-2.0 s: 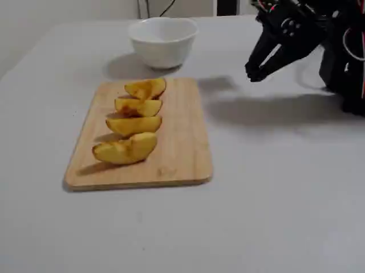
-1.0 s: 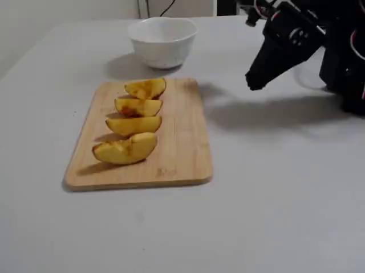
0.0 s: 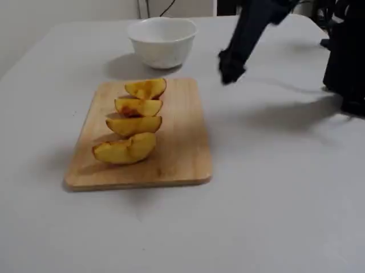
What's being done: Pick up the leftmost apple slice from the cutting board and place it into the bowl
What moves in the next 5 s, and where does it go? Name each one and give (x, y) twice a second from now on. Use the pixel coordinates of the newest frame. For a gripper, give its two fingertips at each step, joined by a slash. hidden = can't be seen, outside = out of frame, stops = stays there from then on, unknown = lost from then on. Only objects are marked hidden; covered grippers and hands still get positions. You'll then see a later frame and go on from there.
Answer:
yellow apple slice: (125, 149) (125, 149) (125, 146) (126, 142) (118, 115) (106, 73) (131, 35) (156, 34) (160, 45) stops
black robot gripper: (222, 71)/(226, 83) (150, 125)/(156, 136) (142, 131)/(145, 145) (134, 136)/(135, 155) (114, 115)/(125, 125) (86, 76)/(116, 68) (117, 30)/(141, 33) (136, 2)/(155, 10) outside outside outside

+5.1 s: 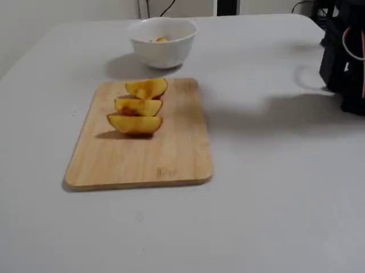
black robot gripper: outside (251, 62)/(255, 67) (251, 74)/(255, 78) stops

